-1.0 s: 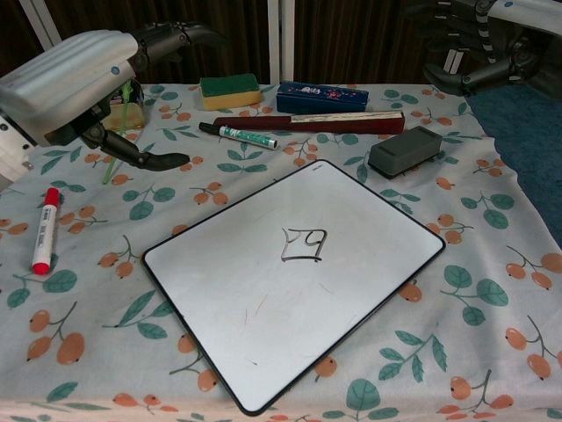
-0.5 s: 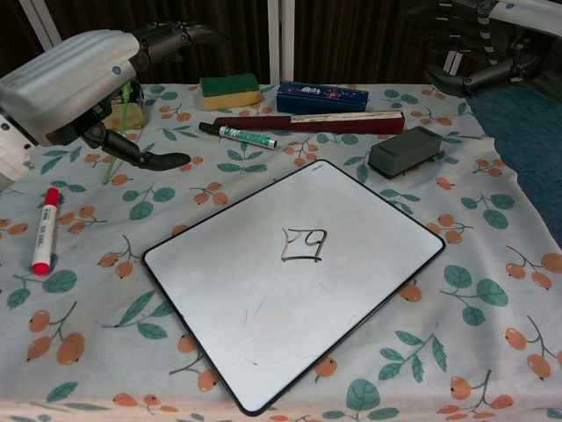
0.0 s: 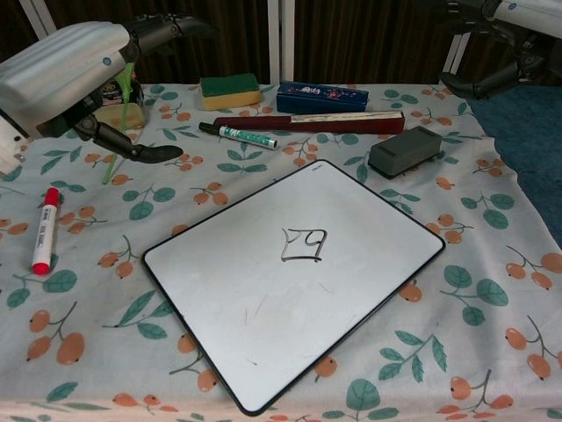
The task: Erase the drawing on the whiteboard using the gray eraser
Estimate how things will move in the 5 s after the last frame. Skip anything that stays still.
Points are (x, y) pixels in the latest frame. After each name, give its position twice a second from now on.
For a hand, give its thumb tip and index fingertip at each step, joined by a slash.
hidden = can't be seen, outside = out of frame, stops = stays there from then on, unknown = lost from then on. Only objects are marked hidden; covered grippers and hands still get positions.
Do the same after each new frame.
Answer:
gray whiteboard eraser: (405, 151) (405, 151) (405, 151) (405, 151) (405, 151) (406, 153) (404, 147) (392, 165) (368, 228) (330, 261) (302, 223)
left robot hand: (183, 152)/(219, 33) (168, 153)/(203, 40) (168, 159)/(205, 51) (162, 159)/(199, 52) (154, 155)/(189, 48) (149, 154)/(184, 49) (142, 150)/(176, 46) (103, 132)/(126, 22) (51, 122)/(67, 10) (17, 118)/(27, 5) (5, 116)/(0, 5)
right robot hand: (440, 75)/(416, 5) (479, 115)/(432, 65) (465, 141)/(418, 96) (433, 156)/(389, 114) (416, 160)/(374, 122) (413, 159)/(383, 137) (410, 153)/(384, 132) (407, 171)/(369, 148) (388, 232)/(340, 211) (351, 262)/(302, 244) (319, 226)/(277, 207)

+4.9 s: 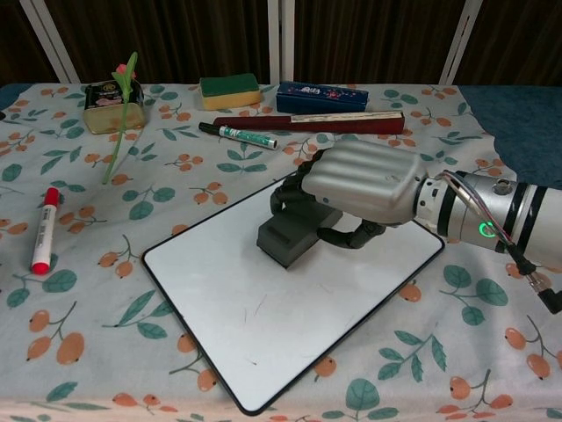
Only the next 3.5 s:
gray whiteboard eraser: (300, 229) (310, 199) (278, 255) (263, 285) (279, 216) (350, 151) (457, 126) (457, 152)
right robot hand: (317, 232)/(275, 213) (325, 204)/(285, 183) (298, 256)/(251, 236) (287, 284)/(235, 265) (295, 221)/(255, 200) (361, 158)/(327, 136) (466, 135)/(432, 107) (470, 167)/(421, 114)

